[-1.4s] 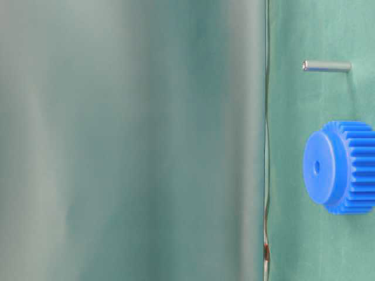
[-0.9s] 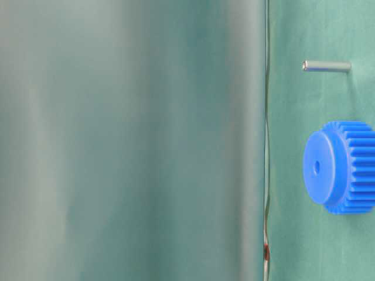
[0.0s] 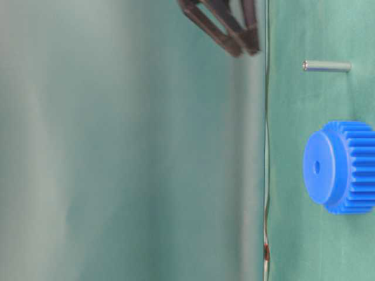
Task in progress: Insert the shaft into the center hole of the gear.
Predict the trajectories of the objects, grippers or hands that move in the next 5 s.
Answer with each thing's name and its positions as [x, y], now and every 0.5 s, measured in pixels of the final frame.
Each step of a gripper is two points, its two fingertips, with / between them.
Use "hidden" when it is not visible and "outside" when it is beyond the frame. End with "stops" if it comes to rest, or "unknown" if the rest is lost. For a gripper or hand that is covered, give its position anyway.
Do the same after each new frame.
silver metal shaft: [327, 66] [327, 66] [327, 66] [327, 66] [298, 65] [262, 71] [255, 118] [258, 163] [270, 167] [281, 170] [294, 171]
black robot gripper: [254, 53]/[237, 56] [279, 62]/[262, 64] [304, 71]/[288, 72] [307, 74]/[299, 75] [276, 73]/[271, 74] [239, 79]/[235, 80] [234, 126]/[229, 127] [237, 171]/[233, 172] [248, 176]/[244, 177] [260, 180]/[256, 181] [272, 184]/[268, 185]

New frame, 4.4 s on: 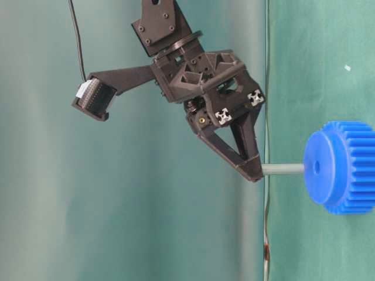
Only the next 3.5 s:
silver metal shaft: [279, 169] [294, 171] [294, 170] [294, 168] [315, 167] [332, 167] stops
black robot gripper: [258, 179]/[254, 180] [272, 184]/[268, 185] [272, 181]/[268, 182] [273, 178]/[269, 179] [295, 178]/[291, 179] [313, 177]/[308, 178] [290, 179]/[277, 175] [208, 150]/[195, 145]

